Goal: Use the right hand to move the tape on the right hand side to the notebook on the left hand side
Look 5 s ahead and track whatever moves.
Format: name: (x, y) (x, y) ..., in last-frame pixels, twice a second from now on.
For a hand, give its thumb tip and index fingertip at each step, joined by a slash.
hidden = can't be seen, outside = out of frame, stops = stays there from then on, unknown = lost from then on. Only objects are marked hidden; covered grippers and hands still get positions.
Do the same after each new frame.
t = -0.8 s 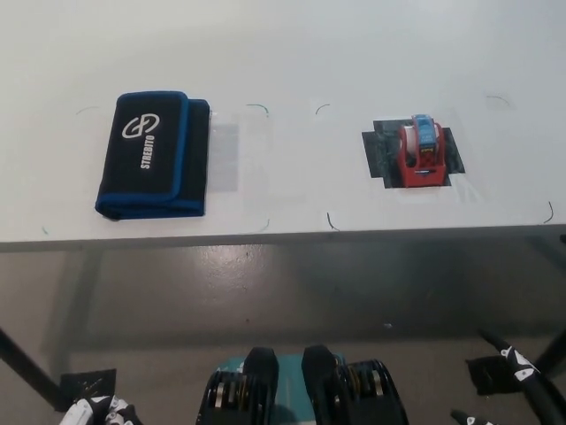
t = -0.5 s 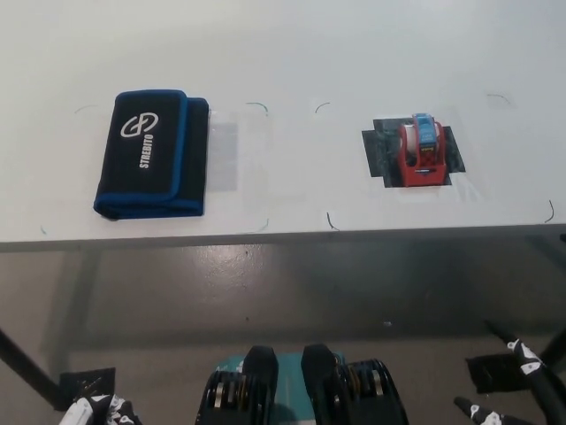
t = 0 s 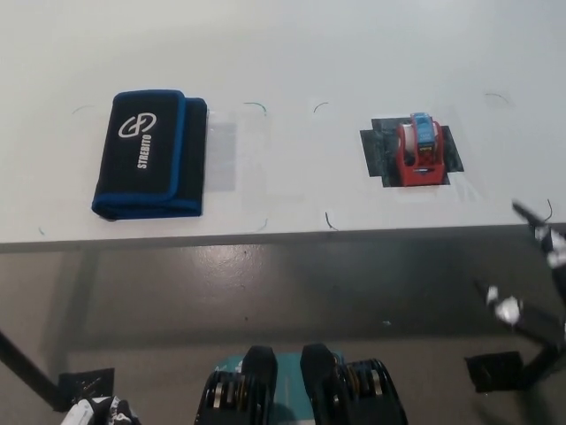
red tape dispenser: (422, 151) (422, 151) (424, 150) (424, 149) (425, 148) (416, 151) (402, 154) (385, 156) (356, 166) (348, 166) (233, 191)
black notebook case with blue trim: (152, 154) (152, 154) (152, 154) (152, 154) (152, 154) (152, 154) (145, 156) (134, 159) (131, 159) (128, 160) (141, 153)
right robot hand: (476, 282)/(514, 205) (420, 191)/(456, 110) (395, 162)/(420, 102) (394, 156)/(415, 103) (404, 147)/(422, 100) (413, 150)/(422, 114) (408, 153)/(419, 121) (385, 149)/(408, 119) (327, 147)/(359, 123) (318, 145)/(351, 119) (199, 146)/(223, 121)
left robot hand: (110, 398)/(126, 405) (110, 397)/(126, 403) (110, 398)/(126, 405) (107, 402)/(124, 408) (105, 402)/(122, 408) (105, 398)/(123, 405) (105, 394)/(125, 406) (105, 389)/(131, 410) (109, 381)/(141, 413) (110, 381)/(143, 414) (115, 374)/(148, 408)

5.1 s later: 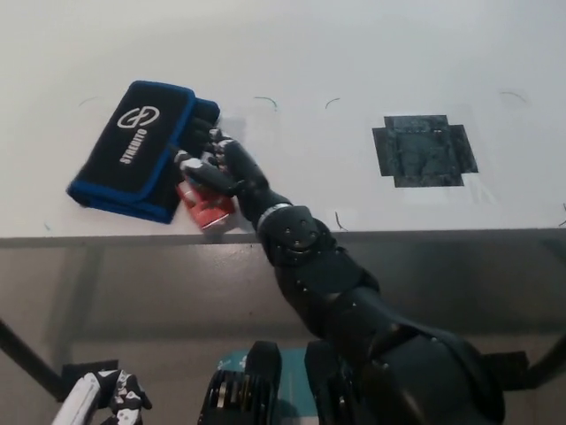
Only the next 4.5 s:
red tape dispenser: (204, 197) (190, 204) (193, 206) stops
black notebook case with blue trim: (144, 151) (130, 155) (131, 155) stops
right robot hand: (170, 147)/(192, 121) (142, 165)/(169, 134) (164, 154)/(190, 119) (257, 121)/(280, 73) (328, 198)/(353, 131) (396, 290)/(425, 205) (434, 373)/(468, 281) (434, 396)/(467, 307) stops
left robot hand: (117, 373)/(149, 406) (134, 369)/(165, 404) (131, 373)/(163, 409) (127, 380)/(159, 415) (127, 383)/(159, 417) (126, 384)/(158, 418) (124, 384)/(156, 418) (123, 386)/(154, 420) stops

